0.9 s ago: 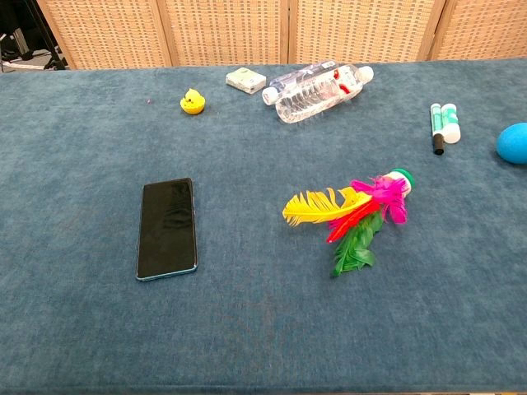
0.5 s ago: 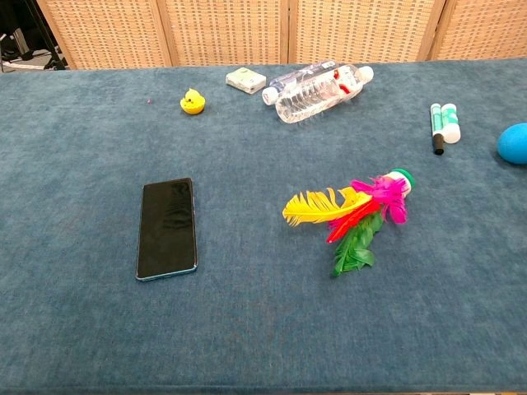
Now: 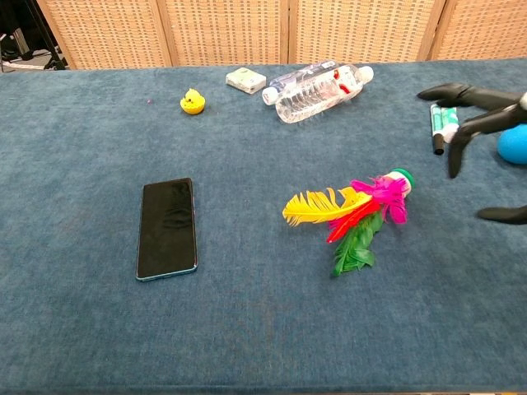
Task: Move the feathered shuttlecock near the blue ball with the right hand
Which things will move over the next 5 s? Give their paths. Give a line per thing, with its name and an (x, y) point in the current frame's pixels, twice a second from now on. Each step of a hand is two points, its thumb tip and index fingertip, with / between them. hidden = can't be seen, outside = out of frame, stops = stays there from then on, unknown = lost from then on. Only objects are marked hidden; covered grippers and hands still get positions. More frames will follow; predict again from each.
colorful feathered shuttlecock: (359, 212) (358, 212) (356, 212) (357, 211) (354, 208) (305, 153) (336, 139) (402, 148) (433, 145) (456, 150) (458, 151)
right robot hand: (478, 214)/(453, 175) (393, 239)/(374, 215) (349, 243)/(334, 222) (343, 236)/(338, 224) (335, 227)/(335, 219) (333, 123)/(335, 105) (361, 94)/(364, 78) (408, 112)/(410, 104) (449, 123)/(450, 102) (470, 148)/(469, 107) outside

